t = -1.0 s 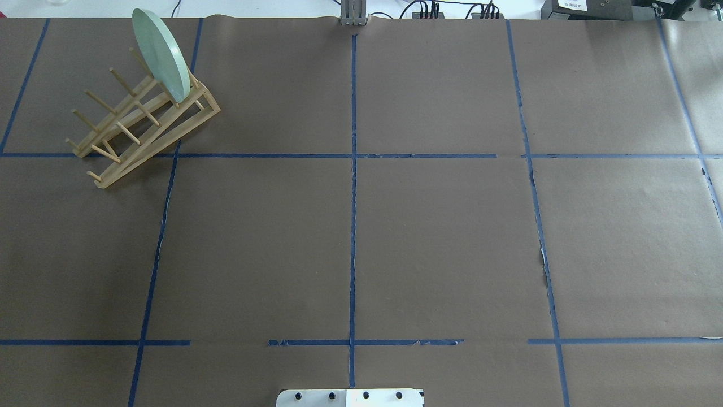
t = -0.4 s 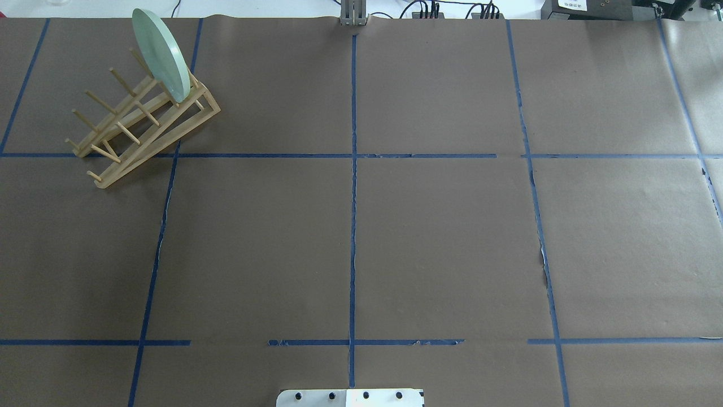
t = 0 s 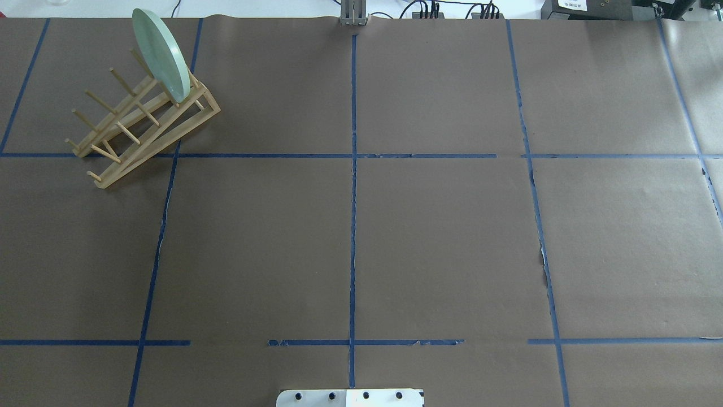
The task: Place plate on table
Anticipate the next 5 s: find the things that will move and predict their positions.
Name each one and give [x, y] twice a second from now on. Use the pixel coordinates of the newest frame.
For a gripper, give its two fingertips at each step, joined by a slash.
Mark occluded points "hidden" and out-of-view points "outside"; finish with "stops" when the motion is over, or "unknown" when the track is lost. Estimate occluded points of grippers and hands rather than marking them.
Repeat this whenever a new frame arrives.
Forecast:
pale green plate: [162, 55] [162, 55] [162, 55] [162, 55] [160, 52] [156, 34] [199, 54] [237, 85] [245, 187] [245, 223] [245, 231]
robot's left gripper: outside outside/[2, 39] [67, 45]/[91, 13] [138, 31]/outside [149, 27]/outside outside outside [259, 45]/[259, 44] [282, 170]/[283, 169] [281, 214]/[285, 213] [237, 169]/[279, 162]

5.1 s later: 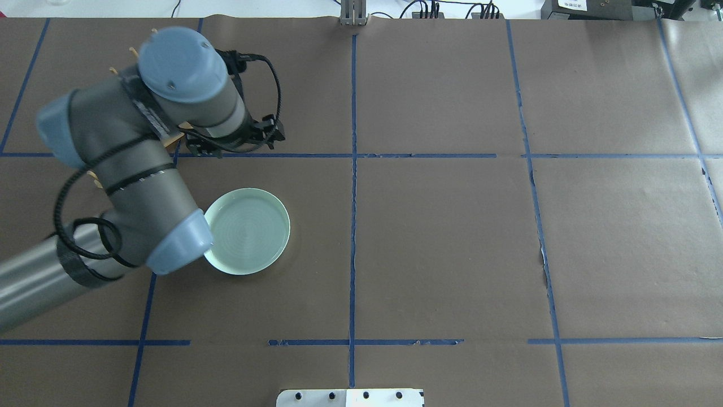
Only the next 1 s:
robot's left gripper: [220, 154]/[267, 146] [34, 84]/[83, 92] outside

